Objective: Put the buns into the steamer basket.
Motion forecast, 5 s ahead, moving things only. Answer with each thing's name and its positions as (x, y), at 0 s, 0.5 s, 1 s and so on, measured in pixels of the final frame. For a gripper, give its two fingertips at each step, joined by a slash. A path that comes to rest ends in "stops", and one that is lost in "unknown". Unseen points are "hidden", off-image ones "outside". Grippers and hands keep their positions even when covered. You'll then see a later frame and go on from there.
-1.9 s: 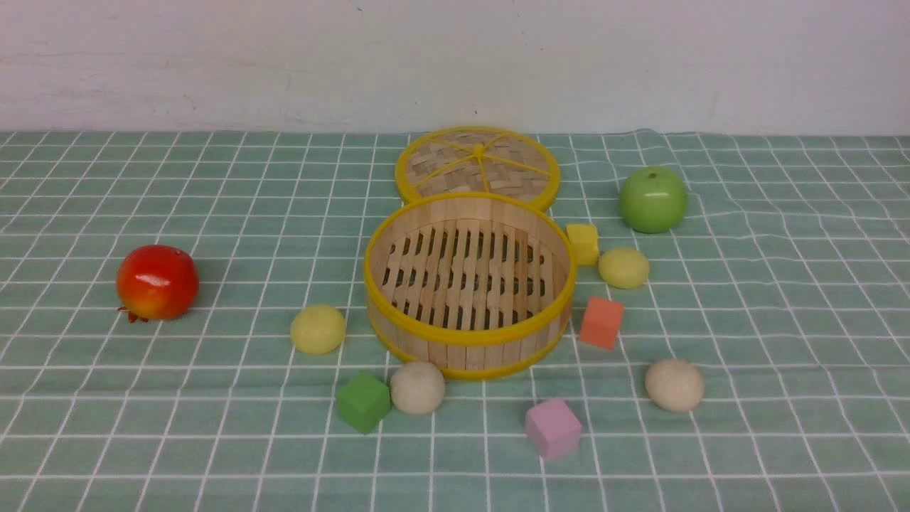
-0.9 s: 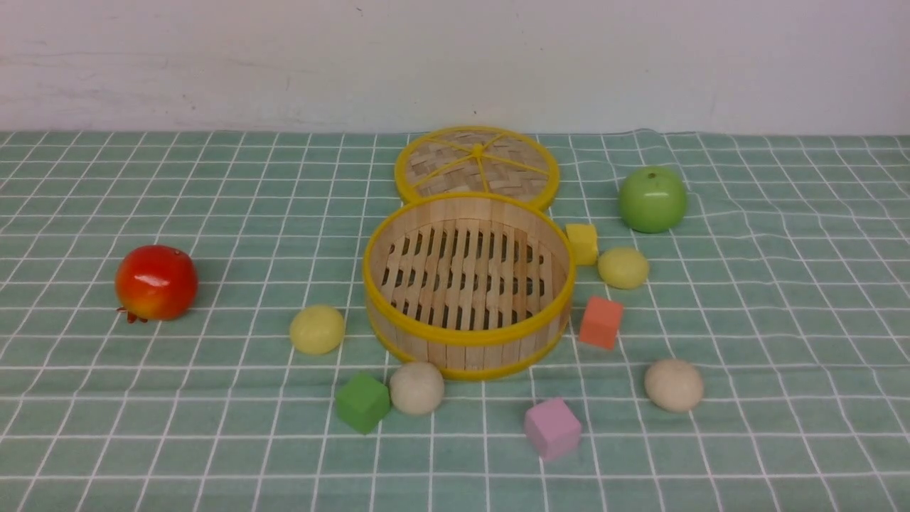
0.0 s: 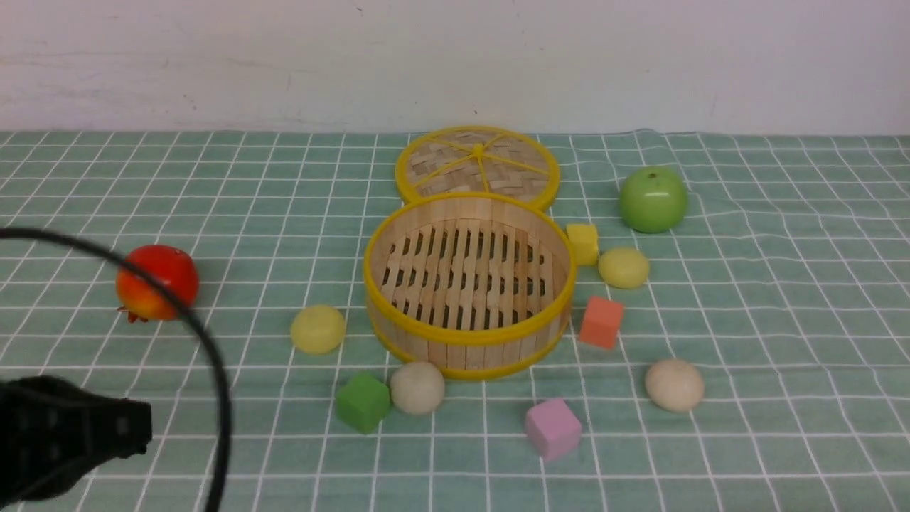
yellow bun: (318, 329) (318, 329) (318, 329) (318, 330) (341, 274) hidden hidden hidden hidden hidden (414, 269)
white bun: (417, 388) (417, 388) (417, 388) (417, 388) (417, 388) (417, 388) (417, 388) (417, 388) (416, 389) (412, 393) (448, 296)
robot's left gripper: (128, 415)/(128, 415) (292, 330)/(292, 330) (309, 304)/(309, 304) (306, 321)/(329, 322) (315, 302)/(315, 302) (414, 218)/(415, 218) (392, 226)/(422, 229) (439, 369)/(440, 370) (423, 349)/(451, 360) (421, 376)/(447, 387) (440, 315)/(440, 315)

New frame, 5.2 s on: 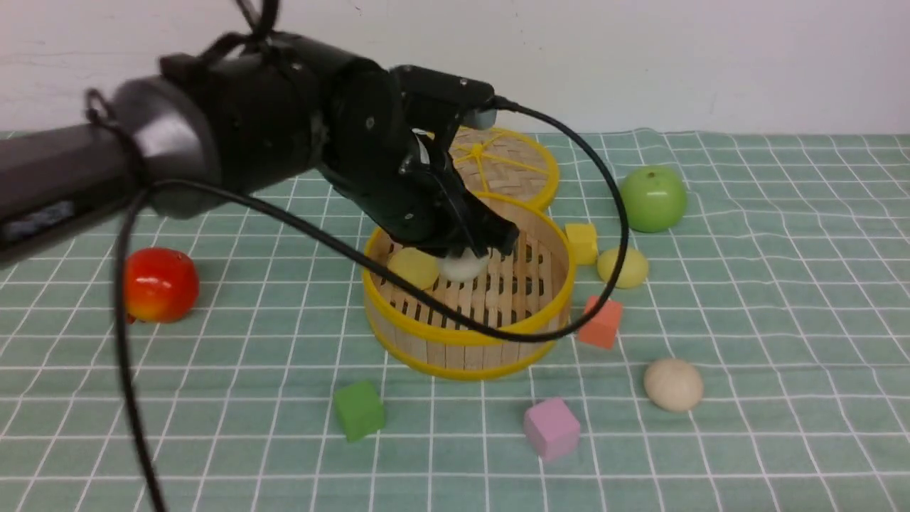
white bun: (462, 257) (470, 303) stops
white bun: (674, 385) (674, 385) (674, 385) (674, 385) (674, 385) (674, 385) (673, 385) (672, 385) (672, 384) (612, 328) (531, 259)
robot's left gripper: (466, 237)/(467, 237) (465, 281)/(486, 287) (436, 174)/(445, 176) (225, 331)/(225, 331) (190, 390)/(190, 390) stops
robot's right gripper: outside outside outside outside outside outside (761, 389)/(778, 386) (658, 363)/(690, 358) (655, 366)/(679, 362) (631, 283)/(633, 283) (526, 251)/(531, 250)

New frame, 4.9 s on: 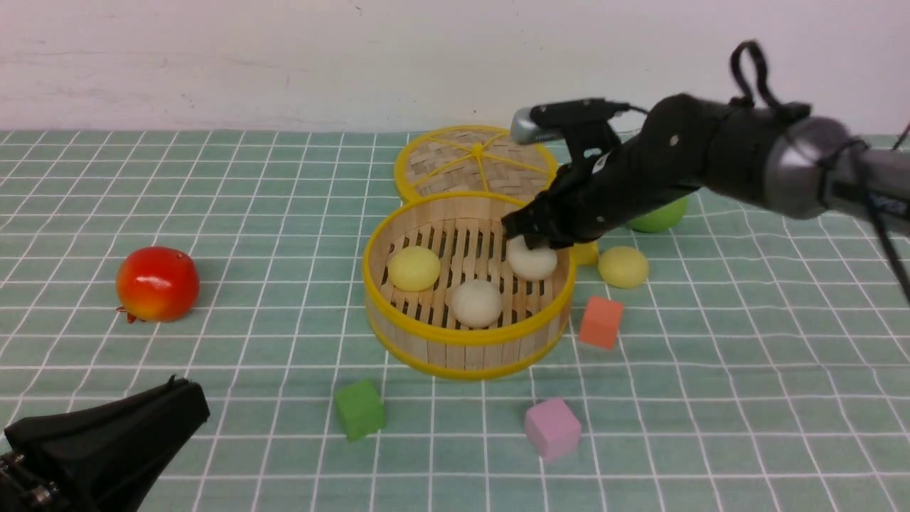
yellow bun: (623, 267) (623, 267) (623, 267) (623, 267) (623, 267) (623, 267) (623, 267) (630, 257) (525, 214) (476, 241) (471, 237)
robot's right gripper: (529, 235)/(533, 234) (509, 243)/(548, 235) (653, 217)/(689, 208) (611, 232)/(635, 230) (601, 254)/(623, 252) (611, 224)/(633, 221) (607, 248)/(628, 244) (623, 244)/(624, 243) (516, 167)/(517, 167) (463, 223)/(476, 219) (487, 181)/(531, 167)

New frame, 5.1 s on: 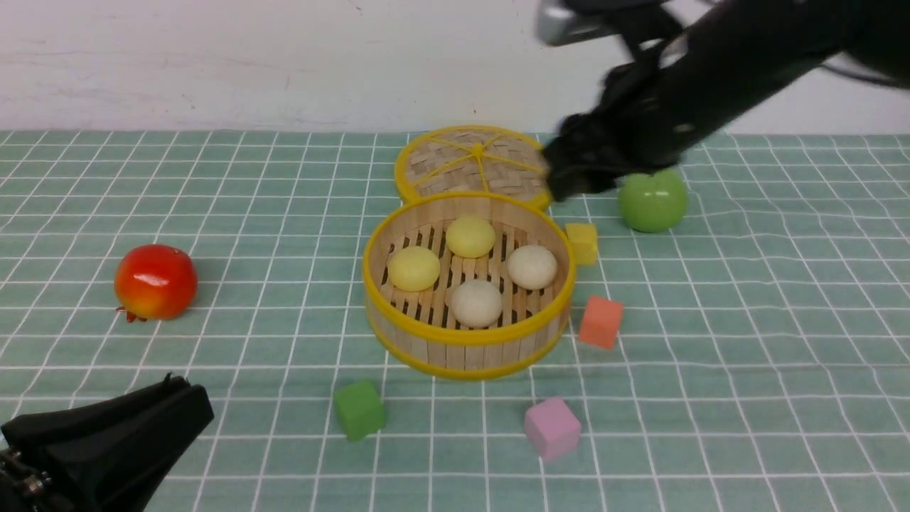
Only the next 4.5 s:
robot's left gripper: (183, 387)/(197, 393) (184, 390)/(199, 397) (184, 391)/(199, 398) (184, 391)/(201, 399) (185, 395)/(202, 403) (184, 395)/(203, 403) (3, 435)/(3, 435) outside stops
robot's right gripper: (555, 182)/(594, 170) (798, 258)/(798, 258) outside outside outside stops

